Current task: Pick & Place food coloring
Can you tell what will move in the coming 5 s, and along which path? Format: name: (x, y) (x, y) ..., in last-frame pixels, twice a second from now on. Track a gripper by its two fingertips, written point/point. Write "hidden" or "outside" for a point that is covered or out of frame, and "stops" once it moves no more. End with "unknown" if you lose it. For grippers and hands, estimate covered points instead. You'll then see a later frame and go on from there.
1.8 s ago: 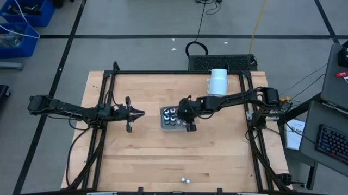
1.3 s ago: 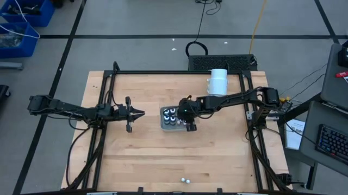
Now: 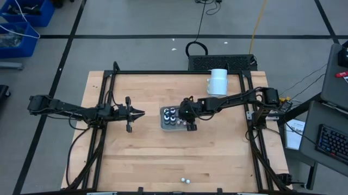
robot's left gripper: (146, 112)/(146, 114) (146, 112)/(146, 114) (146, 112)/(146, 114) (146, 112)/(146, 114) (146, 112)/(146, 114) (146, 112)/(146, 114) (146, 112)/(146, 114) (146, 112)/(146, 114) (150, 118)/(150, 119) (171, 143)/(171, 143) (182, 163)/(181, 164)
robot's right gripper: (182, 117)/(182, 115) (182, 117)/(182, 116) (182, 118)/(182, 116) (181, 117)/(181, 113) (190, 112)/(190, 108) (211, 122)/(211, 122) (215, 127)/(215, 127) (216, 126)/(216, 126) (216, 127)/(216, 127) (216, 126)/(216, 126) (219, 124)/(219, 124)

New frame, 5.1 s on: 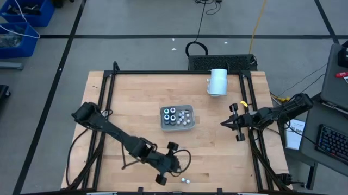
small white-capped food coloring bottle: (183, 180) hidden hidden hidden hidden hidden hidden hidden hidden (156, 113) (157, 103)
robot's left gripper: (181, 167)/(181, 167) (186, 183)/(186, 183) (187, 177)/(186, 185) (185, 175)/(184, 185) (186, 175)/(184, 185) (185, 176)/(184, 186) (185, 180)/(184, 183) (187, 166)/(186, 169) (169, 135)/(169, 138) (157, 112)/(158, 115) (158, 102)/(159, 104)

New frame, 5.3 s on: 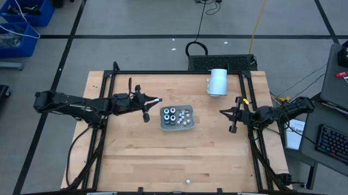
small white-capped food coloring bottle: (158, 100) (177, 104) hidden hidden hidden hidden hidden hidden hidden hidden hidden
robot's left gripper: (159, 98)/(160, 101) (178, 102)/(178, 104) (193, 108)/(193, 110) (188, 114)/(188, 116) (187, 117)/(187, 119) (187, 118)/(187, 120) (187, 118)/(187, 120) (187, 118)/(187, 120) (187, 118)/(187, 120) (187, 117)/(187, 121) (186, 114)/(185, 118)

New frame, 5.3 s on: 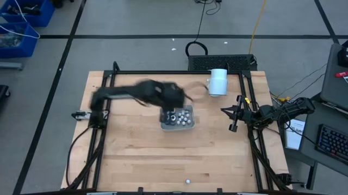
robot's left gripper: (175, 103)/(175, 106) (146, 91)/(146, 92) (142, 108)/(142, 108) (139, 111)/(139, 111) (139, 107)/(139, 108) (139, 103)/(139, 104) stops
robot's right gripper: (221, 109)/(221, 109) (221, 109)/(221, 109) (221, 109)/(221, 109) (221, 109)/(221, 109) (219, 110)/(219, 110) (202, 120)/(202, 120) (186, 148)/(186, 148) (185, 170)/(184, 167) (189, 184)/(187, 175) (189, 185)/(187, 177) (188, 186)/(185, 177)

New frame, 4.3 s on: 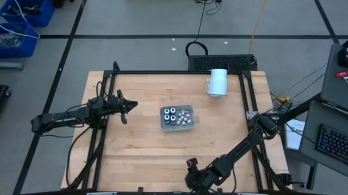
small white-capped food coloring bottle: hidden hidden hidden hidden hidden hidden hidden hidden (198, 112) (197, 109) (193, 105)
robot's right gripper: (189, 186)/(187, 177) (189, 185)/(187, 177) (188, 185)/(186, 176) (187, 183)/(186, 178) (187, 184)/(185, 179) (187, 186)/(186, 181) (186, 183)/(185, 182) (184, 163)/(184, 161) (193, 118)/(193, 116) (198, 108)/(198, 106) (195, 101)/(195, 99)

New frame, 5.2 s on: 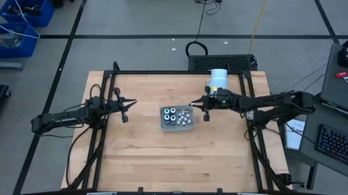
small white-capped food coloring bottle: (192, 104) (186, 108) (180, 111) (179, 111) stops
robot's left gripper: (137, 100)/(138, 101) (138, 100)/(138, 102) (137, 100)/(138, 102) (137, 100)/(138, 102) (137, 100)/(138, 102) (137, 100)/(138, 102) (137, 100)/(138, 102) (137, 100)/(138, 102) (138, 100)/(138, 102) (145, 114)/(145, 114) (154, 133)/(154, 133)
robot's right gripper: (191, 103)/(192, 101) (182, 110)/(181, 109) (178, 111)/(179, 109) (177, 109)/(177, 108) (177, 109)/(177, 108) (177, 110)/(177, 108) (176, 110)/(177, 108) (177, 110)/(177, 108) (177, 109)/(178, 106) (185, 100)/(185, 99) (192, 97)/(192, 97)

